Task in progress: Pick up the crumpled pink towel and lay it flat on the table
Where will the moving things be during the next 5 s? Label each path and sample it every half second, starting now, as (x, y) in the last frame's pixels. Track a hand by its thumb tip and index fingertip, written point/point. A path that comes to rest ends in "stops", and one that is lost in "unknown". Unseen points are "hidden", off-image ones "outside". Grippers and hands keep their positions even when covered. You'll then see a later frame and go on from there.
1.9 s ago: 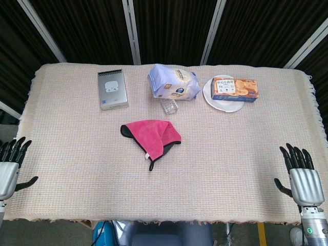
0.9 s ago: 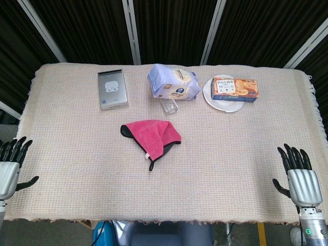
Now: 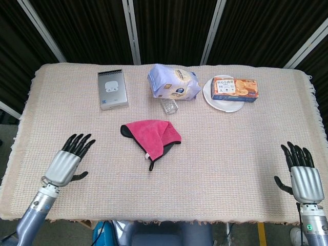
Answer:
pink towel with black trim: (152, 138) (152, 138) (152, 138) (152, 138) (152, 138) (152, 138) (152, 137) (152, 137) (152, 137) (156, 137) (170, 135)
left robot hand: (88, 173)/(95, 140) (122, 168)/(134, 139) (134, 164)/(147, 138) (146, 163)/(160, 138) (153, 163)/(168, 138) (151, 159)/(162, 141) (151, 156)/(157, 146) (152, 155)/(156, 149) (153, 151)/(156, 146) (164, 138)/(167, 132) (191, 120)/(193, 111)
right robot hand: (275, 176)/(281, 145) (278, 174)/(286, 143) (280, 173)/(289, 142) (281, 174)/(291, 142) (283, 173)/(293, 142) (282, 174)/(293, 142) (282, 173)/(293, 142) (282, 173)/(293, 142) (281, 174)/(291, 143) (276, 174)/(286, 143) (268, 171)/(276, 140)

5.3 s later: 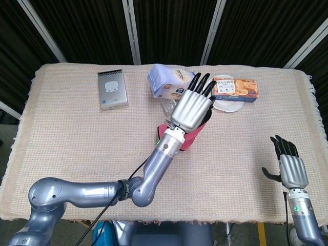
pink towel with black trim: (183, 130) (208, 121) (208, 115) (200, 120) (203, 123) (214, 135) (200, 125) (198, 126) (197, 125) (202, 126) (207, 127)
left robot hand: (210, 111)/(213, 101) (222, 98)/(226, 87) (221, 91)/(228, 77) (212, 103)/(218, 91) (221, 108)/(228, 98) (231, 109)/(238, 98) (218, 111)/(225, 101) (215, 115)/(221, 106) (216, 114)/(222, 104) (224, 112)/(231, 102) (229, 111)/(236, 101)
right robot hand: (262, 168)/(271, 137) (259, 163)/(268, 132) (258, 161)/(268, 131) (259, 162)/(268, 131) (259, 162)/(268, 131) (258, 163)/(267, 132) (257, 163)/(265, 133) (258, 164)/(266, 133) (248, 161)/(255, 129) (230, 155)/(238, 124) (215, 153)/(227, 124)

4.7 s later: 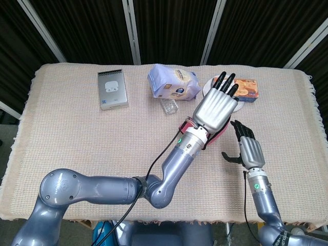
pink towel with black trim: (206, 127) (208, 127) (210, 128) (207, 127) (206, 128) (206, 128) (209, 130) (212, 131) (214, 130) (213, 130) (211, 129)
left robot hand: (230, 111)/(236, 101) (229, 111)/(236, 100) (232, 111)/(239, 100) (234, 109)/(242, 98) (232, 110)/(239, 99) (232, 105)/(239, 93) (239, 111)/(247, 99) (244, 115)/(252, 104) (244, 114)/(252, 102) (236, 107)/(244, 95) (230, 103)/(236, 90)
right robot hand: (222, 152)/(231, 121) (210, 153)/(224, 126) (204, 154)/(219, 131) (203, 157)/(218, 133) (204, 158)/(218, 134) (203, 156)/(217, 132) (199, 154)/(215, 133) (201, 150)/(217, 132) (206, 149)/(223, 129) (215, 150)/(230, 125) (217, 146)/(230, 122)

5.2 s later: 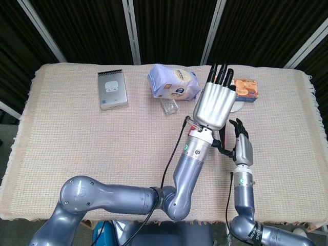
pink towel with black trim: (210, 128) (210, 126) (212, 125) (211, 125) (207, 125) (197, 124) (183, 122) (181, 117) (182, 110) (184, 114) (182, 135)
left robot hand: (228, 102)/(234, 89) (226, 98)/(231, 85) (224, 99)/(229, 86) (219, 101)/(223, 89) (206, 100)/(209, 89) (183, 100)/(185, 93) (146, 109)/(149, 100) (146, 99)/(148, 93) (159, 97)/(162, 90) (154, 106)/(156, 98) (142, 136)/(144, 131)
right robot hand: (218, 144)/(229, 120) (223, 141)/(227, 128) (227, 141)/(230, 131) (227, 142)/(231, 133) (226, 140)/(230, 131) (230, 129)/(234, 117) (221, 127)/(222, 115) (216, 115)/(217, 105) (209, 105)/(211, 94) (215, 112)/(216, 101) (221, 141)/(220, 131)

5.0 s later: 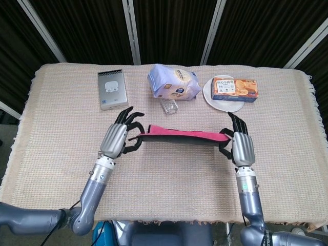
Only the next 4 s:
pink towel with black trim: (181, 136) (179, 150) (179, 157) (179, 160) (180, 164) (181, 168) (181, 172) stops
left robot hand: (141, 138)/(143, 133) (131, 161)/(133, 156) (128, 171)/(130, 168) (131, 178)/(132, 175) (132, 186)/(134, 182) (128, 192)/(132, 178) (119, 191)/(124, 161) (86, 179)/(85, 147) (52, 185)/(45, 150)
right robot hand: (221, 143)/(220, 133) (222, 163)/(220, 154) (222, 173)/(220, 166) (219, 180)/(217, 173) (218, 185)/(215, 178) (216, 192)/(212, 175) (218, 197)/(218, 164) (236, 186)/(237, 157) (254, 186)/(256, 156)

